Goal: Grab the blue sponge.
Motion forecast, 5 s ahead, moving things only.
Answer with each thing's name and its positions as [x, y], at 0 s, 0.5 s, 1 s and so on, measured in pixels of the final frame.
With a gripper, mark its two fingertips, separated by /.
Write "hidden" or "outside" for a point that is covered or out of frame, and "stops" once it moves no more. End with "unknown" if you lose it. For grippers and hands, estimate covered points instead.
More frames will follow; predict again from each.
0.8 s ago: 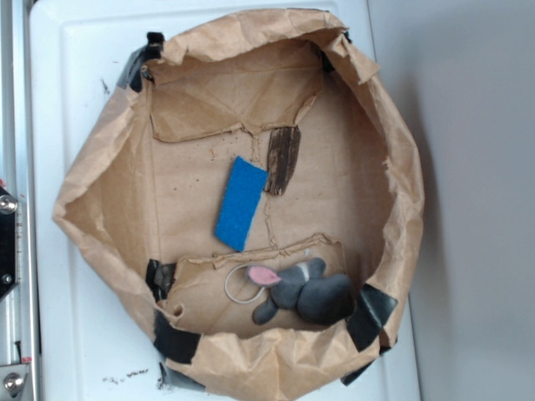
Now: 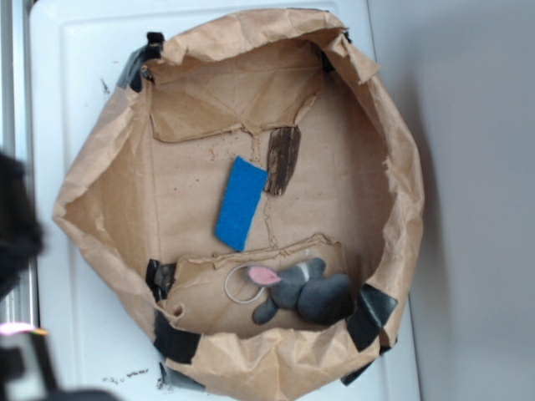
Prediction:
blue sponge: [240, 204] [240, 204] [240, 204] [240, 204] [240, 204] [240, 204] [240, 204] [237, 204] [232, 200] [227, 195] hidden
black robot gripper: outside [171, 117]/[205, 280] [206, 120]/[225, 255] [225, 121]/[236, 242] [243, 115]/[263, 229] [265, 111]/[291, 212] [253, 128]/[273, 212] [224, 162]/[246, 242] [223, 174]/[244, 256] [228, 170]/[247, 256] [235, 148]/[255, 243]

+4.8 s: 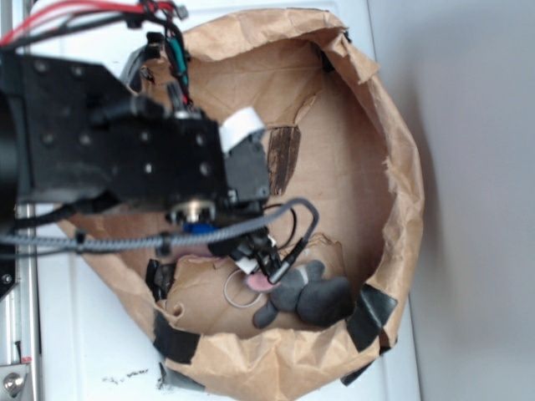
black robot gripper: [226, 150]/[246, 247] [249, 145]/[269, 237] [264, 146]/[282, 231] [264, 155]/[281, 229] [245, 159]/[264, 237] [239, 153]/[259, 238] [244, 148]/[264, 234] [245, 154]/[264, 229] [240, 164]/[255, 219] [235, 162]/[251, 221] [210, 147]/[231, 221]

